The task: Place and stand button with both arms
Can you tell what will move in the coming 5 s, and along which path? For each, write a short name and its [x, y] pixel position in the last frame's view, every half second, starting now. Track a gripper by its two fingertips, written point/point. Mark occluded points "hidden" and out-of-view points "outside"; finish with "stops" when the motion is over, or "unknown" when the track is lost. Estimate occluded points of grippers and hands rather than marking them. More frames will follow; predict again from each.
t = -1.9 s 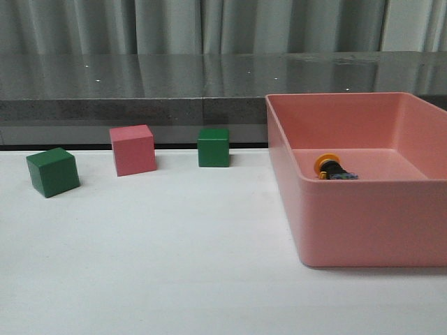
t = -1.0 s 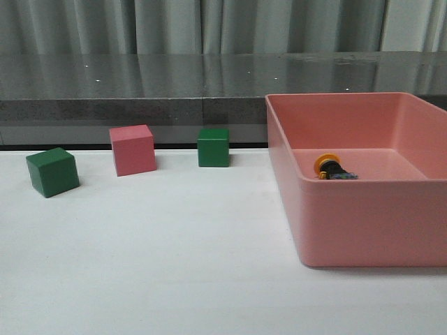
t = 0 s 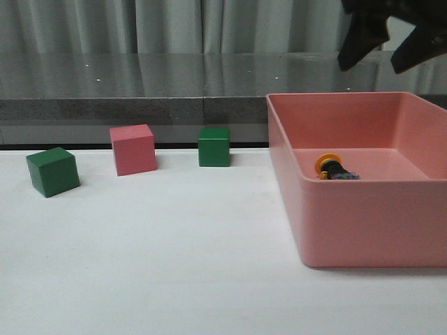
yellow-capped push button: [337, 171] [337, 171] [336, 173] [261, 185] [186, 198] [142, 208] [144, 216] stops
robot's right gripper: [347, 63]/[390, 67] [326, 157]/[370, 155] [330, 190]/[353, 188] [279, 75]/[299, 71] [145, 174]/[153, 157] [146, 224]/[156, 196] [181, 104]/[185, 101] outside outside outside outside

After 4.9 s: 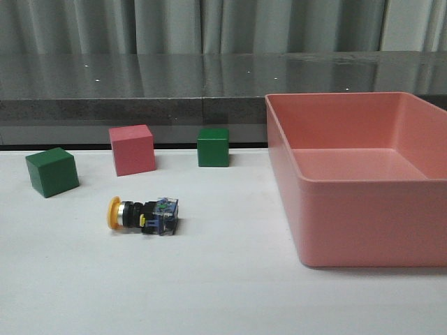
yellow-capped push button: [144, 216] [144, 216] [144, 216] [144, 216] [144, 216] [144, 216] [144, 216] [144, 216] [144, 216] [144, 216] [138, 224]
robot's left gripper: outside outside outside outside/[7, 38] [97, 93]/[102, 109] [103, 86]/[106, 97] [125, 130]/[113, 145] [124, 139]/[112, 154] [130, 182]/[121, 195] [139, 215]/[131, 227] [133, 227]/[124, 236]

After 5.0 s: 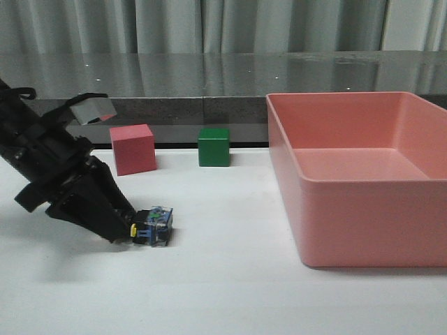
yellow-capped push button: [138, 224] [126, 172] [120, 139] [122, 171] [109, 197] [110, 202] [114, 202] stops
robot's left gripper: [133, 227]/[124, 236] [93, 118]/[87, 127] [113, 117]/[103, 132] [122, 149]/[113, 164] [103, 179]/[91, 195] [106, 184]/[92, 202] [111, 183]/[92, 209] [30, 103]/[26, 125] outside outside outside

